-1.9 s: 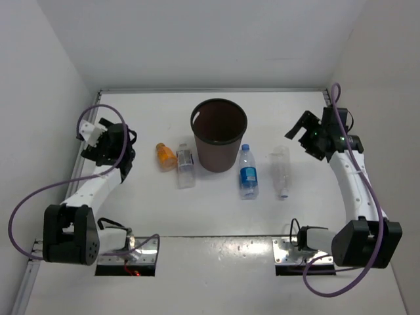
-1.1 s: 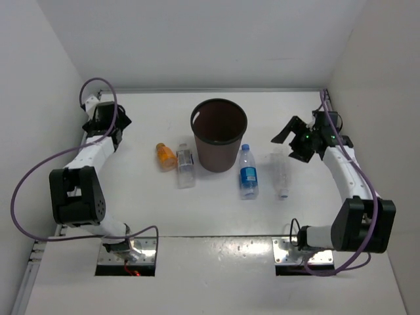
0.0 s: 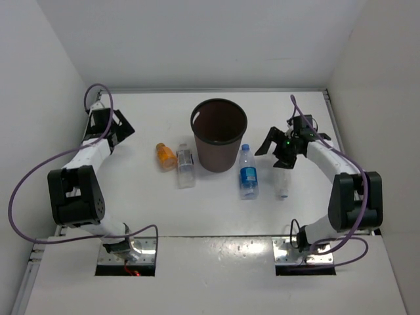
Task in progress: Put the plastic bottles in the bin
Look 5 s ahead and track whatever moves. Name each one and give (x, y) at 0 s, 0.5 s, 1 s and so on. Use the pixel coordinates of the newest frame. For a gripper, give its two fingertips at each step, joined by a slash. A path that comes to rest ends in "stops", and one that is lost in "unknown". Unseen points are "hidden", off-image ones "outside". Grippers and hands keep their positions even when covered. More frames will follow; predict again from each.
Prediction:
blue-label bottle with blue cap: (248, 173) (248, 173) (248, 173) (249, 172) (253, 137) (265, 92) (227, 94) (217, 136) (223, 135) (222, 140) (218, 143)
robot's left gripper: (111, 143)/(129, 131) (113, 148)/(131, 136) (115, 151)/(132, 139) (116, 151)/(133, 139) (117, 154)/(134, 142) (117, 154)/(134, 142) (120, 154)/(136, 142) (122, 153)/(138, 141) (122, 154)/(139, 142) (126, 154)/(140, 141) (126, 154)/(141, 141)
robot's right gripper: (256, 154)/(273, 165) (246, 158)/(265, 166) (240, 168)/(260, 174) (242, 173)/(253, 176) (248, 135)/(259, 138) (258, 92)/(271, 95) (216, 95)/(231, 94) (213, 88)/(238, 88) (270, 63)/(296, 75) (275, 151)/(296, 161) (267, 168)/(287, 178)

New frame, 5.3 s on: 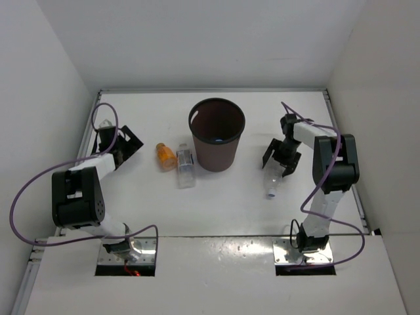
clear unlabelled bottle: (275, 172) (281, 127) (270, 89) (233, 84) (214, 113) (223, 130) (224, 135) stops
small orange bottle: (166, 157) (166, 157) (166, 157) (166, 157) (166, 157) (166, 157) (166, 157) (165, 157) (161, 147) (173, 113) (196, 80)
robot's left gripper: (127, 156)/(142, 143) (126, 156)/(141, 143) (128, 158)/(143, 146) (128, 159)/(143, 146) (128, 158)/(143, 145) (139, 148)/(155, 136) (147, 150)/(164, 139) (156, 160)/(172, 150) (159, 161)/(171, 154) (142, 92)/(154, 84) (200, 80)/(212, 76)
robot's right gripper: (264, 168)/(281, 177) (269, 141)/(282, 149) (276, 73)/(289, 83) (215, 82)/(229, 84) (200, 110)/(218, 107) (209, 74)/(235, 71) (210, 92)/(235, 89) (216, 92)/(241, 90) (221, 94)/(245, 94) (225, 102)/(250, 103) (240, 98)/(266, 102)

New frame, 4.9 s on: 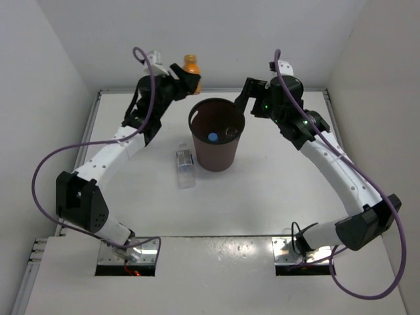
small orange bottle: (192, 75) (220, 104) (210, 122) stops
clear labelled bottle with white cap: (186, 167) (186, 167) (186, 167) (186, 167) (186, 167) (186, 167) (186, 167) (186, 164) (170, 138) (156, 98) (189, 75)
robot's left gripper: (186, 80)/(198, 75) (215, 107)/(228, 104) (211, 68)/(232, 64) (156, 125)/(174, 113) (161, 162)/(179, 152) (163, 159)/(182, 153) (177, 161)/(197, 159) (177, 173)/(192, 171) (164, 153)/(179, 150) (145, 112)/(160, 106) (185, 79)/(201, 77)
robot's right gripper: (237, 100)/(263, 103) (246, 100)/(272, 106) (249, 102)/(274, 109) (250, 103)/(275, 110) (251, 107)/(275, 115) (248, 109)/(271, 116) (246, 110)/(268, 117) (248, 111)/(270, 118) (249, 112)/(271, 120) (251, 118)/(273, 126) (254, 120)/(276, 128)

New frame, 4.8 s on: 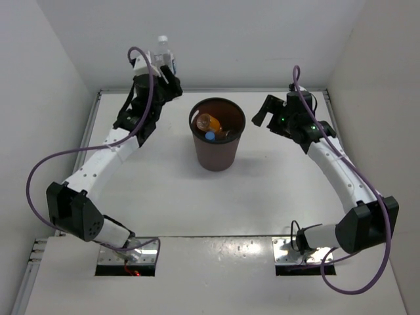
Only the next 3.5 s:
clear labelled bottle with white cap: (165, 64) (229, 92) (233, 103) (223, 108) (218, 107) stops
robot's left gripper: (162, 85)/(178, 80) (220, 105)/(236, 108) (220, 112)/(240, 116) (168, 108)/(193, 102) (142, 126)/(164, 115) (145, 126)/(166, 115) (119, 155)/(137, 140) (110, 171)/(125, 153)
robot's right gripper: (254, 119)/(275, 128) (256, 120)/(277, 130) (259, 122)/(280, 132) (259, 125)/(280, 135) (262, 125)/(283, 135) (261, 134)/(282, 143) (261, 140)/(282, 149) (262, 136)/(281, 146)

